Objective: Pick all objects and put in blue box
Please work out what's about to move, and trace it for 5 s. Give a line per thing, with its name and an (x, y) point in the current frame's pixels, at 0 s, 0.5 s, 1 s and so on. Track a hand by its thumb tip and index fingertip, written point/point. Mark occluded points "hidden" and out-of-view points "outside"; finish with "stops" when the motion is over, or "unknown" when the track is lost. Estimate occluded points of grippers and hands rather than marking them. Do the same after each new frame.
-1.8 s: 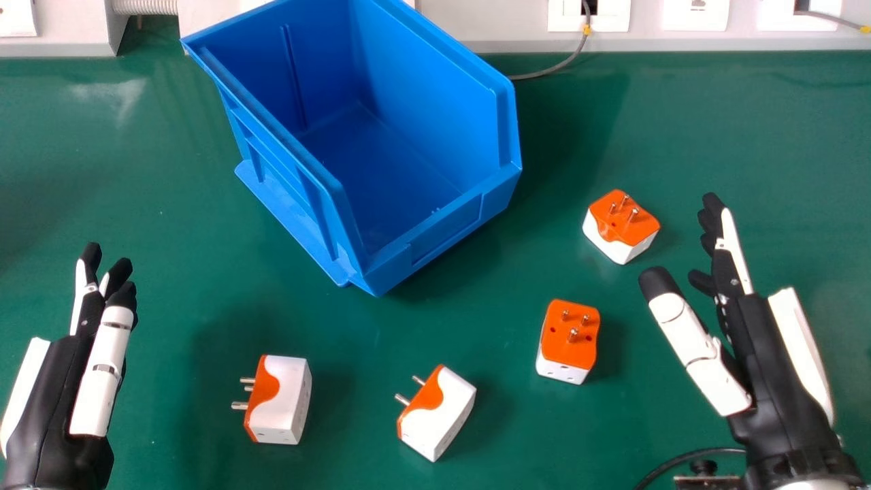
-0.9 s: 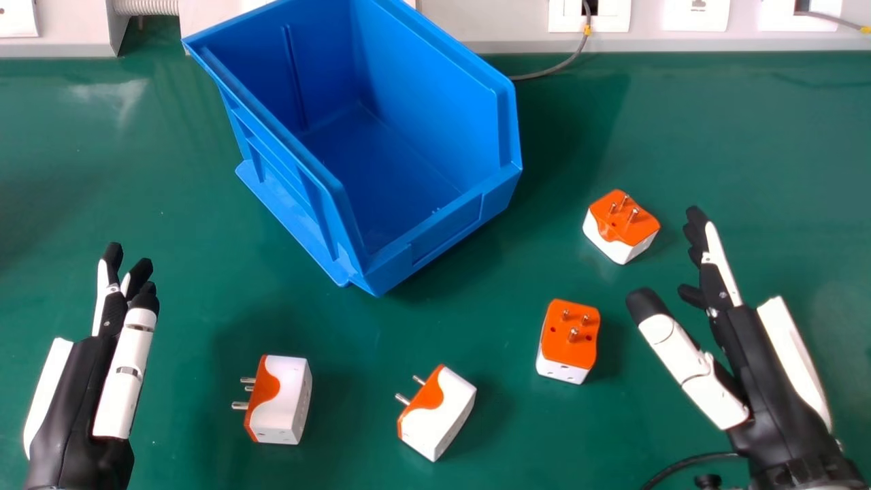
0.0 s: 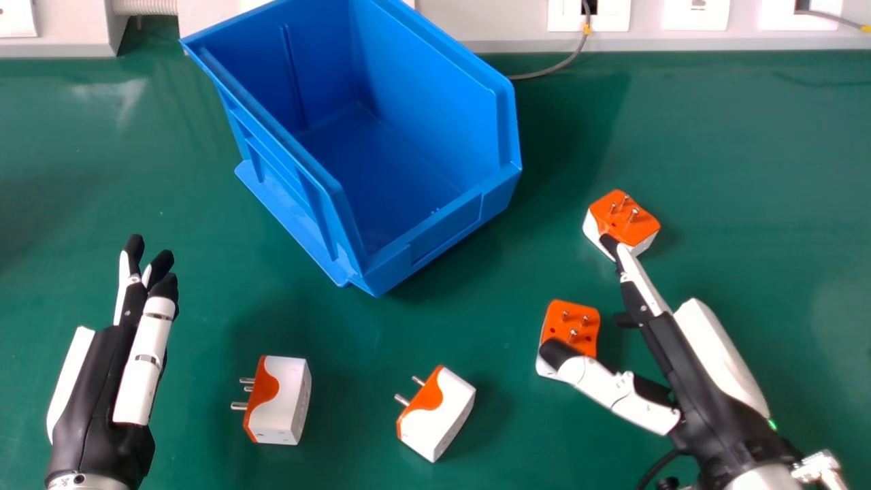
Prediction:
left robot hand: (169, 279)/(166, 256) (171, 276)/(168, 252) (173, 273)/(170, 250) (171, 271)/(168, 248) (166, 271)/(163, 248) (162, 271)/(159, 248) (162, 272)/(160, 250) (162, 271)/(161, 248) (162, 269)/(161, 246) stops
right robot hand: (547, 348)/(606, 240) (530, 382)/(584, 257) (527, 391)/(578, 256) (532, 391)/(568, 249) (549, 392)/(565, 250) (565, 393)/(565, 252) (566, 393)/(564, 253) (568, 394)/(560, 263) (571, 395)/(557, 275) (573, 392)/(563, 283) (573, 383)/(574, 292)

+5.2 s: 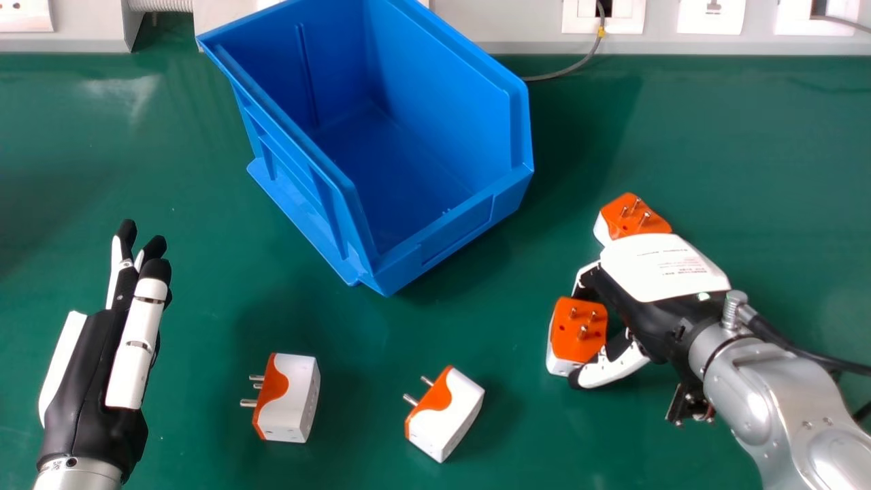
orange and white plug adapter: (577, 338) (578, 347) (587, 363) (548, 311) (500, 213) (453, 122) (418, 118) (384, 114) (388, 120) (377, 171) (364, 190)
left robot hand: (159, 263)/(159, 241) (159, 260)/(159, 238) (158, 260)/(158, 240) (160, 256)/(160, 236) (162, 252)/(162, 233) (164, 250)/(164, 231) (166, 256)/(166, 236) (169, 263)/(169, 241) (170, 264)/(170, 242) (174, 260)/(177, 240) (176, 252)/(179, 236)
right robot hand: (573, 380)/(578, 295) (588, 395)/(578, 302) (596, 415)/(587, 318) (551, 366)/(549, 260) (503, 270)/(501, 160) (458, 179)/(452, 67) (430, 170)/(419, 67) (401, 161)/(385, 67) (404, 166)/(389, 73) (378, 157)/(376, 56) (380, 142)/(398, 28)

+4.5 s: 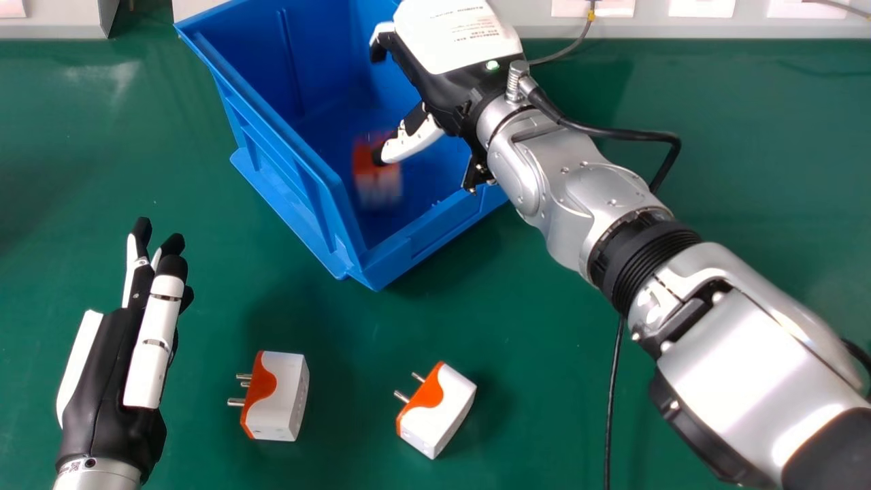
orange and white plug adapter: (377, 171) (364, 190) (351, 208) (349, 213) stops
right robot hand: (378, 157)/(376, 56) (380, 142)/(398, 28) (381, 127)/(421, 0) (424, 307)/(455, 162) (441, 434)/(465, 283) (401, 455)/(434, 318) (392, 468)/(423, 331) (400, 479)/(422, 342) (402, 476)/(421, 344) (400, 473)/(413, 342) (396, 470)/(403, 339)

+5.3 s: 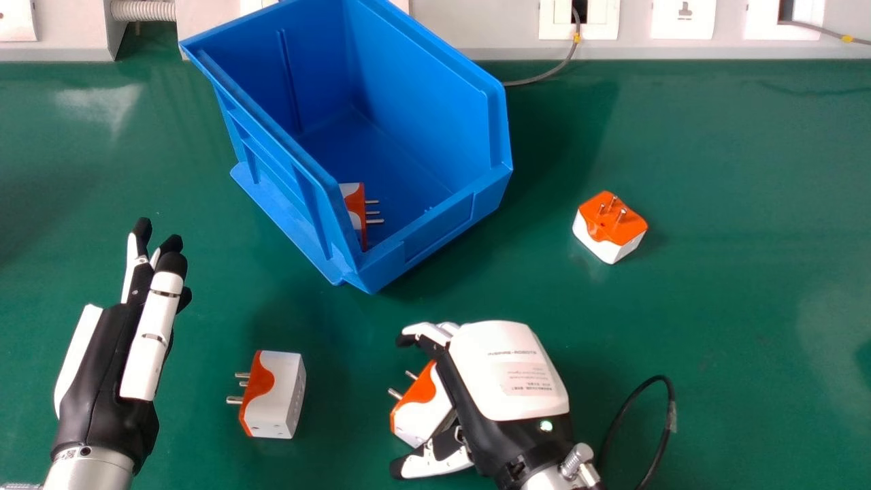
orange and white plug adapter: (430, 408) (429, 408) (436, 407) (446, 390) (452, 324) (444, 223) (437, 122) (425, 90) (409, 103) (394, 116) (380, 133)
right robot hand: (395, 468)/(400, 342) (396, 467)/(400, 369) (403, 466)/(410, 371) (410, 450)/(420, 356) (411, 387)/(425, 289) (405, 284)/(418, 185) (399, 182)/(412, 81) (391, 149)/(401, 51) (383, 160)/(388, 71) (375, 172)/(374, 91) (360, 170)/(362, 57)

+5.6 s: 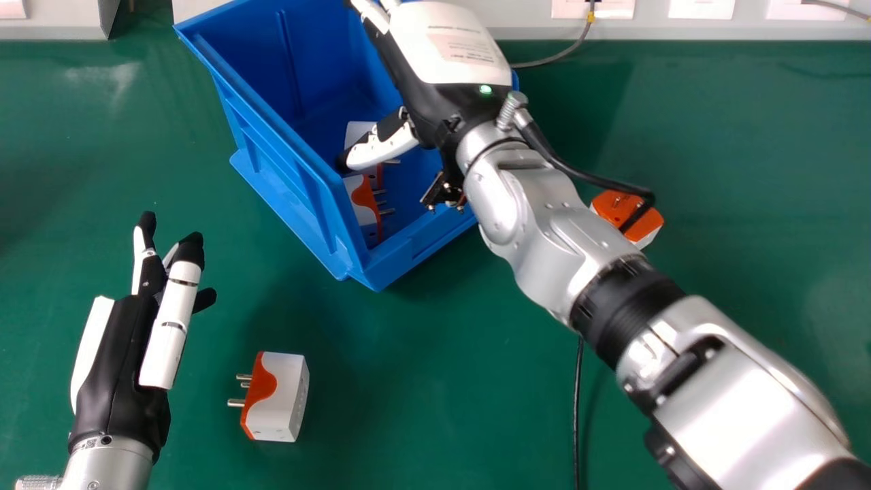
left robot hand: (195, 238)/(185, 245) (189, 236)/(180, 243) (183, 233)/(175, 240) (179, 235)/(170, 242) (176, 233)/(168, 241) (175, 234)/(169, 239) (174, 238)/(171, 237) stops
right robot hand: (342, 163)/(347, 0) (408, 187)/(439, 6) (474, 212)/(531, 12) (534, 243)/(614, 64) (562, 260)/(637, 111) (575, 265)/(634, 137) (587, 267)/(633, 154) (596, 268)/(632, 168) (598, 266)/(626, 173) (600, 264)/(620, 177) (596, 268)/(615, 187)

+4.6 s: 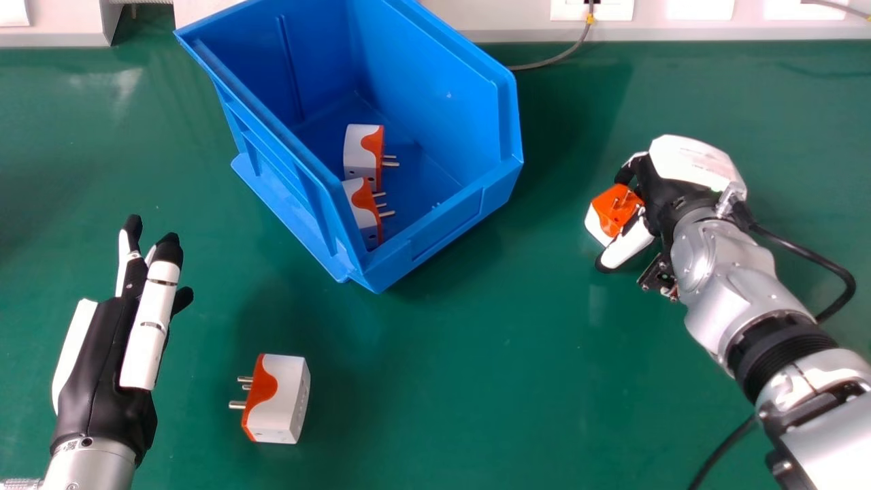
orange and white plug adapter: (622, 220) (615, 226) (606, 223) (599, 222) (590, 222) (588, 225) (592, 227) (595, 222) (587, 199) (571, 169) (559, 147)
right robot hand: (600, 264)/(619, 178) (595, 270)/(614, 189) (592, 264)/(607, 186) (589, 260)/(605, 188) (582, 259)/(599, 191) (583, 262)/(597, 195) (589, 265)/(602, 198) (589, 261)/(606, 194) (575, 239)/(601, 168) (556, 214)/(590, 138) (543, 193)/(578, 114)

